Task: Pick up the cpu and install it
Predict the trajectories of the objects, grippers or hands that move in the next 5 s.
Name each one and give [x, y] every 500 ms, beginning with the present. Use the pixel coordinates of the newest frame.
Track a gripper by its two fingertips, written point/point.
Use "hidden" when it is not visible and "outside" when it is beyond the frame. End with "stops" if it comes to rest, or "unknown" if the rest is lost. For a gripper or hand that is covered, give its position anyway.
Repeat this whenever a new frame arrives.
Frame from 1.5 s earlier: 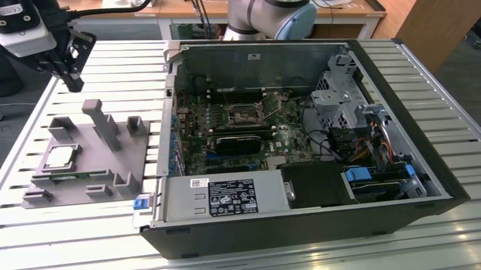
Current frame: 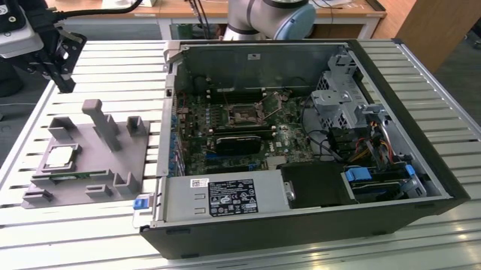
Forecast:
gripper: [70, 99]/[70, 99] [67, 99]/[67, 99] [64, 100]/[63, 100] [60, 100]/[60, 100] [56, 100]/[56, 100] [50, 101]/[49, 101] [43, 103]/[42, 103] [33, 106]/[32, 106] [22, 107]/[22, 107] [11, 108]/[10, 108] [3, 108]/[3, 108]

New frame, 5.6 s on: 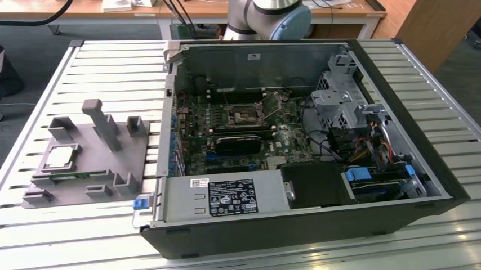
gripper: [0, 109]/outside [0, 111]/[0, 111] outside [1, 117]/[1, 117] [5, 121]/[4, 121] [7, 123]/[7, 123] [11, 126]/[7, 126] [18, 128]/[3, 128] [26, 130]/outside [33, 132]/outside [36, 135]/outside

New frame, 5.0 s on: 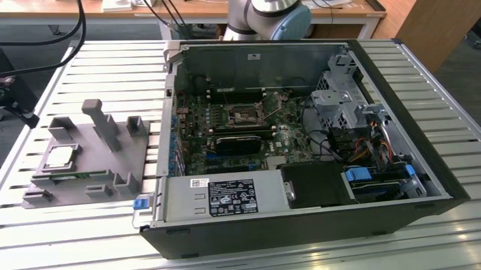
gripper: [36, 135]/outside [39, 138]/[1, 139] [41, 139]/[3, 141] [42, 141]/[4, 143] [43, 142]/[6, 144] [44, 143]/[7, 145] [46, 145]/[9, 146] [47, 146]/[10, 147] [52, 148]/[16, 149] [55, 149]/[18, 152] [57, 151]/[21, 154]

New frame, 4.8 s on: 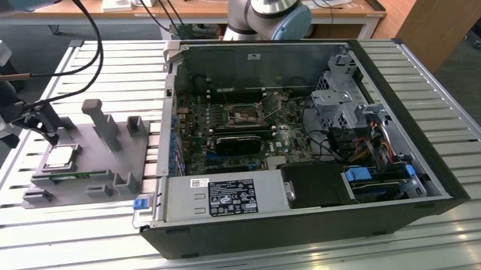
gripper: [56, 151]/[20, 154] [58, 152]/[22, 155] [59, 152]/[23, 156] [60, 153]/[25, 156] [61, 154]/[26, 157] [62, 155]/[27, 158] [63, 156]/[29, 159] [67, 158]/[33, 161] [71, 159]/[37, 162] [72, 160]/[38, 163] [72, 163]/[46, 165]

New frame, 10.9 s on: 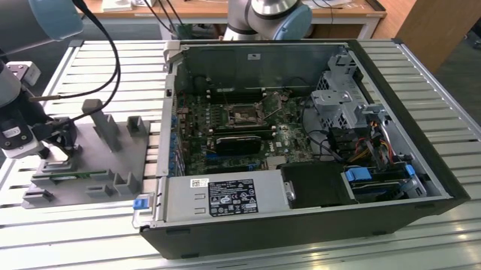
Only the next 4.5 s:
silver square CPU: [57, 154] [55, 151] [53, 149] [52, 148] [51, 147] [50, 146] [48, 144] [46, 142] [44, 139] [43, 138]
gripper: [72, 162]/[49, 163] [70, 159]/[47, 161] [68, 158]/[45, 159] [67, 157]/[44, 158] [66, 156]/[44, 158] [65, 154]/[42, 156] [63, 153]/[40, 154] [61, 151]/[38, 152] [60, 149]/[36, 150] [58, 147]/[34, 149]

